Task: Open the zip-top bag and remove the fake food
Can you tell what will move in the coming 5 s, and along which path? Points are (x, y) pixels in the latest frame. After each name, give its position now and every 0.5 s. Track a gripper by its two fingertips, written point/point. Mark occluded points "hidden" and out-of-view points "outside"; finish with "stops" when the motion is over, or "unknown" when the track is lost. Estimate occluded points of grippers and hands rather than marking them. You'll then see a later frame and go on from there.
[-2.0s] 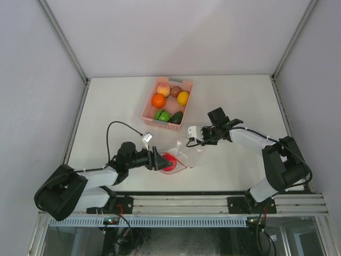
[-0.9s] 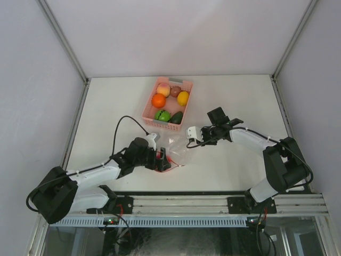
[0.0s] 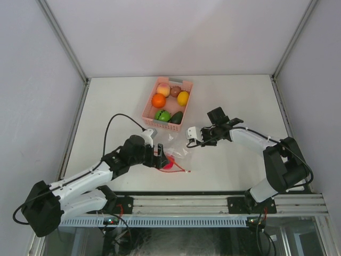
clear zip-top bag with red zipper: (174, 153) (176, 151) (176, 151) (177, 152) (175, 154) (182, 152) (192, 146) (199, 140) (203, 138) (205, 138) (205, 137)
red fake apple: (167, 162) (171, 160) (173, 159) (173, 158) (172, 158) hidden (200, 151) (205, 149) (209, 147) (210, 145) (211, 145)
robot's left gripper: (156, 158)/(169, 162) (163, 158)/(173, 161) (165, 157)/(174, 162) (164, 157)/(174, 166) (153, 142)/(161, 147) (156, 148)/(163, 150) (175, 153)/(181, 156) (180, 146)/(186, 149) (194, 131)/(200, 135) (196, 131)/(204, 134) (197, 135)/(203, 138)
robot's right gripper: (201, 144)/(200, 143) (201, 142)/(200, 133) (188, 149)/(186, 140) (186, 145)/(186, 136) (183, 163)/(182, 161) (168, 174)/(168, 174) (195, 154)/(195, 152) (204, 156)/(207, 145) (212, 154)/(216, 146) (210, 151)/(217, 140) (204, 150)/(212, 137)

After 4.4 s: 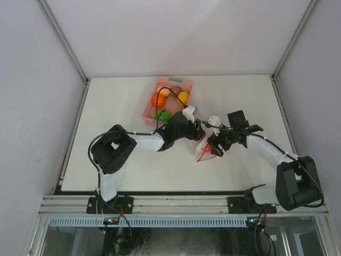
red fake apple: (210, 146) (211, 145) (212, 144) (218, 143) (208, 134) (198, 124) (181, 108) (175, 105) stops
robot's left gripper: (197, 130)/(205, 133) (196, 135)/(203, 137) (197, 135)/(204, 137) (193, 125)/(201, 128) (172, 128)/(184, 134) (143, 137)/(158, 142) (134, 142)/(149, 144) (133, 144)/(148, 145) (135, 144)/(149, 145) (138, 131)/(149, 131) (121, 98)/(136, 100)
robot's right gripper: (212, 152)/(218, 142) (204, 150)/(212, 138) (208, 147)/(212, 140) (215, 148)/(219, 137) (222, 146)/(225, 133) (202, 136)/(202, 122) (176, 111)/(180, 99) (169, 104)/(178, 91) (172, 99)/(183, 86) (215, 91)/(232, 81) (235, 89)/(256, 77)

